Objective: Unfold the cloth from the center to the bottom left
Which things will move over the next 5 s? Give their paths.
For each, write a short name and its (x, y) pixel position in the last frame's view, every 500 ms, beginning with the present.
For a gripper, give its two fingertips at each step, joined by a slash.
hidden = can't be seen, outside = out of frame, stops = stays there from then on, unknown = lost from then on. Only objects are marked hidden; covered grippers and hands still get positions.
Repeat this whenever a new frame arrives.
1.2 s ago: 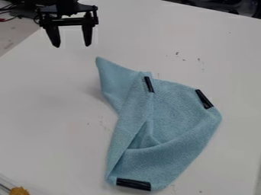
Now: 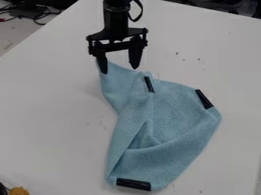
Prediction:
light blue cloth with black tabs: (157, 124) (157, 124) (157, 124) (157, 124) (157, 124) (156, 124) (154, 123) (149, 122) (146, 126) (143, 131) (141, 133)
black robot gripper: (105, 74)/(135, 69) (114, 81)/(143, 76) (123, 88)/(152, 83) (132, 95)/(160, 90) (138, 96)/(156, 93) (140, 93)/(150, 92) (136, 83)/(144, 82) (115, 70)/(123, 68) (92, 83)/(101, 81) (74, 101)/(83, 98) (66, 118)/(75, 114)

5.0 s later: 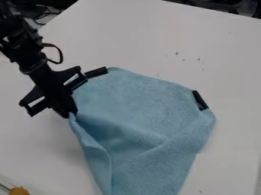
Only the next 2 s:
light blue cloth with black tabs: (141, 133) (137, 134) (130, 134) stops
black robot gripper: (66, 118)/(75, 114) (56, 127)/(75, 117) (50, 116)/(83, 101) (77, 89)/(110, 83) (104, 62)/(136, 65)

